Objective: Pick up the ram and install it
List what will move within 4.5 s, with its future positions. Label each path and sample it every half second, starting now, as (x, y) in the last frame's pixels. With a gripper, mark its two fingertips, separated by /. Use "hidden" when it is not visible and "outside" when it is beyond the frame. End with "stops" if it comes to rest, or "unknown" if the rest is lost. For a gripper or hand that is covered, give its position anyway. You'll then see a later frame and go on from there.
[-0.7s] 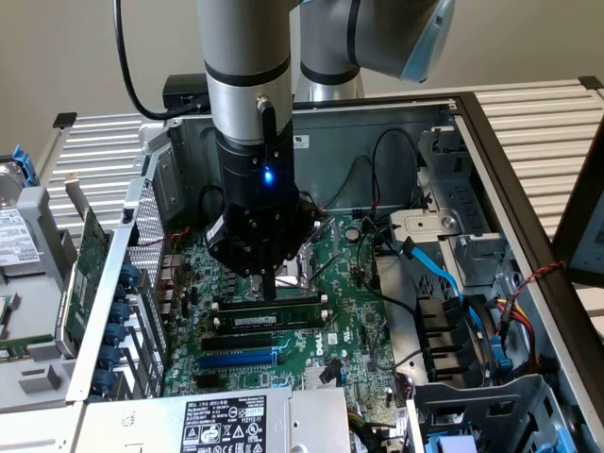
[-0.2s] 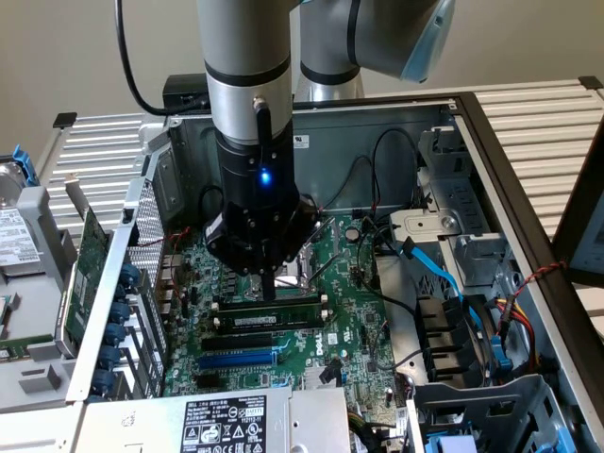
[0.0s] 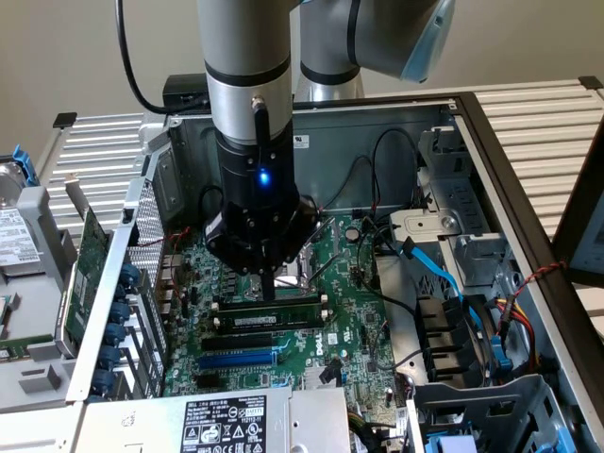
black robot gripper: (266, 300)/(272, 300) (266, 300)/(271, 300) (269, 300)/(275, 300) (279, 300)/(284, 300) (288, 300)/(294, 300) (298, 299)/(304, 299) (303, 303)/(309, 303) stops

